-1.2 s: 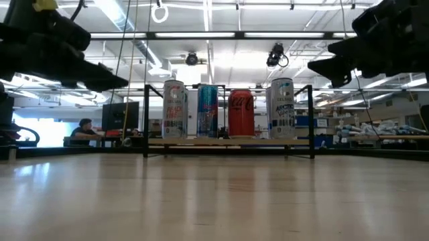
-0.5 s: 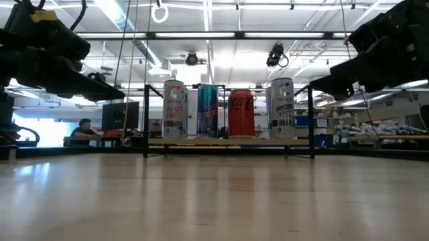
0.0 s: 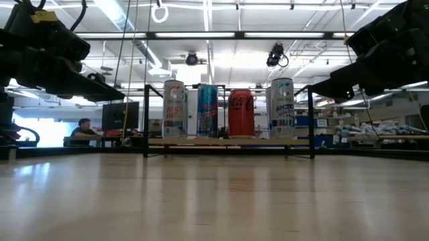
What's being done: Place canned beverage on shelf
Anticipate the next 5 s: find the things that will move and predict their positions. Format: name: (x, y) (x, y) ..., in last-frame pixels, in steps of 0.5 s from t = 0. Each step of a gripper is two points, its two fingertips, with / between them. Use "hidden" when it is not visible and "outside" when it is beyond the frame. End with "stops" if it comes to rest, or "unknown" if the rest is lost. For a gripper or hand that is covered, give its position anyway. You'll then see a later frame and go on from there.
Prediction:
robot's left gripper: (123, 96)/(106, 90) (123, 95)/(106, 89) (123, 94)/(106, 88) (122, 67)/(106, 58) (117, 47)/(100, 35) stops
robot's right gripper: (330, 76)/(310, 90) (330, 60)/(310, 75) outside/(325, 17) outside outside outside stops

